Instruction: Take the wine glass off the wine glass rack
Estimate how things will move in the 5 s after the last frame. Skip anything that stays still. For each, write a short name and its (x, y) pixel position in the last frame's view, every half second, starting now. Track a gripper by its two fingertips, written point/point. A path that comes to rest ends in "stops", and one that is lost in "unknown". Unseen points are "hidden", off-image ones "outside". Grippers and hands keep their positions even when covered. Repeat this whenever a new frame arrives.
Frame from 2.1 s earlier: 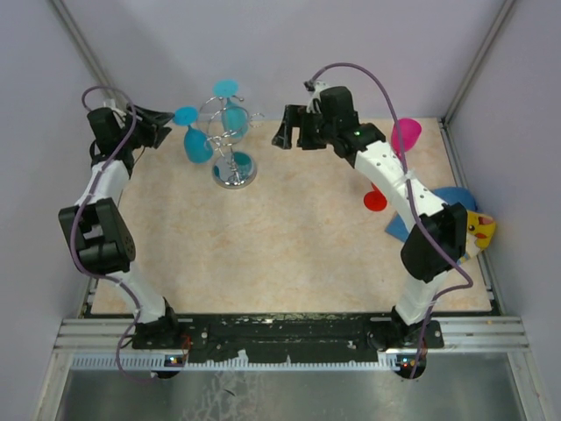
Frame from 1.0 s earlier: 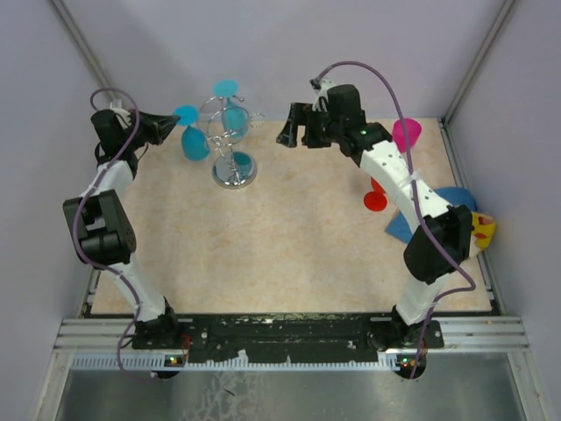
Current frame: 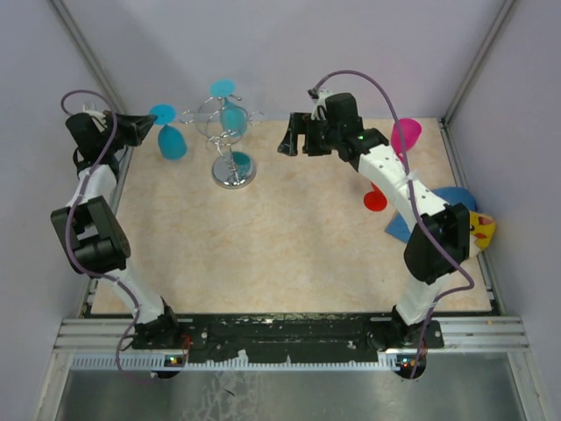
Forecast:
blue plastic wine glass: (169, 134) (143, 144) (139, 168) (152, 192) (169, 196) (181, 200) (185, 200) (190, 199) (198, 199) (207, 201) (216, 203)
robot's left gripper: (154, 117)/(154, 117) (132, 121)/(132, 121) (162, 163)/(162, 163) (191, 190)/(191, 190) (207, 209)/(207, 209) (216, 215)/(216, 215) (216, 218)/(216, 218) (220, 217)/(220, 217) (221, 218)/(221, 218) (222, 218)/(226, 220) (228, 210)/(240, 219)
robot's right gripper: (280, 148)/(303, 147) (283, 154)/(306, 153) (289, 166)/(312, 164) (292, 171)/(315, 170) (294, 174)/(318, 173) (328, 163)/(356, 167) (347, 151)/(377, 157) (344, 152)/(374, 158) stops

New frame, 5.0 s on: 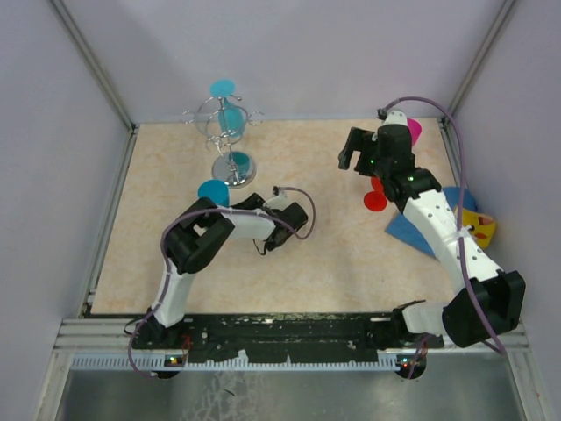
robot's left gripper: (227, 210)/(239, 219) (238, 213)/(254, 222) (256, 196)/(271, 200) (202, 126)/(222, 123) (183, 121)/(201, 114) (187, 88)/(200, 79) (199, 79)/(206, 71) (207, 85)/(212, 77) (210, 87)/(214, 81) (217, 88)/(219, 85) (218, 86)/(218, 86)
robot's right gripper: (342, 155)/(371, 160) (344, 155)/(373, 160) (343, 155)/(372, 160) (320, 119)/(346, 121) (280, 91)/(298, 94) (265, 102)/(283, 104) (281, 88)/(303, 88) (288, 91)/(310, 92) (298, 95)/(318, 98) (302, 95)/(322, 99) (306, 95)/(326, 100)

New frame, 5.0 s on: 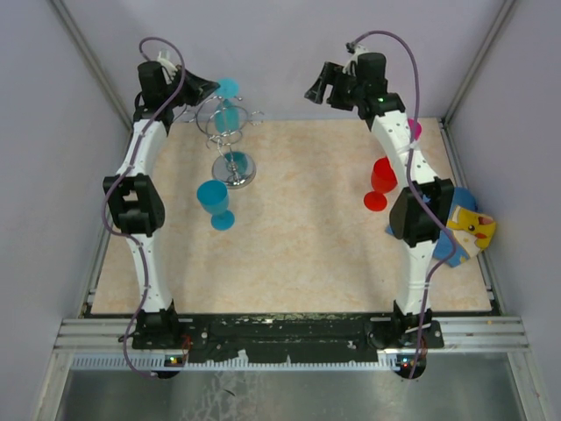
light teal plastic wine glass: (227, 108) (224, 103) (226, 97) (226, 90) (188, 81) (145, 48) (204, 92) (265, 153) (280, 174) (282, 185) (284, 196)
robot's left gripper: (218, 86)/(218, 86) (216, 81)/(216, 81) (217, 78)/(217, 78) (212, 70)/(212, 70) (172, 65)/(172, 65) (142, 31)/(142, 31) (236, 93)/(236, 93) (313, 194)/(313, 194) (308, 197)/(308, 197) (305, 215)/(305, 215) (303, 224)/(303, 224)
robot's right gripper: (307, 95)/(327, 100) (309, 95)/(329, 100) (312, 97)/(332, 102) (314, 97)/(335, 102) (317, 97)/(337, 102) (324, 100)/(345, 106) (375, 99)/(405, 109) (390, 93)/(423, 105) (395, 92)/(430, 104) (390, 100)/(424, 111) (391, 98)/(425, 109)

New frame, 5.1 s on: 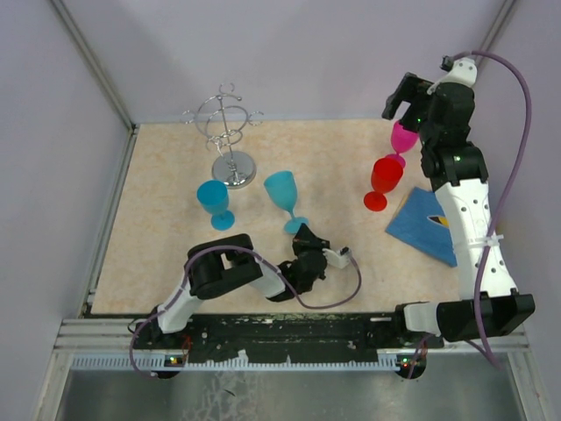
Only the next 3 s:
light teal plastic wine glass: (285, 199) (290, 200) (294, 202) (302, 210) (307, 217) stops
robot's left gripper: (304, 224)/(304, 224) (308, 226)/(308, 226) (309, 227)/(309, 227) (311, 231)/(313, 234) (321, 235)/(331, 250) (331, 230)/(349, 253) (179, 94)/(214, 92)
robot's right gripper: (391, 98)/(425, 109) (393, 99)/(427, 110) (393, 100)/(426, 111) (393, 99)/(427, 110) (393, 100)/(427, 111) (391, 102)/(424, 113) (375, 92)/(408, 100)

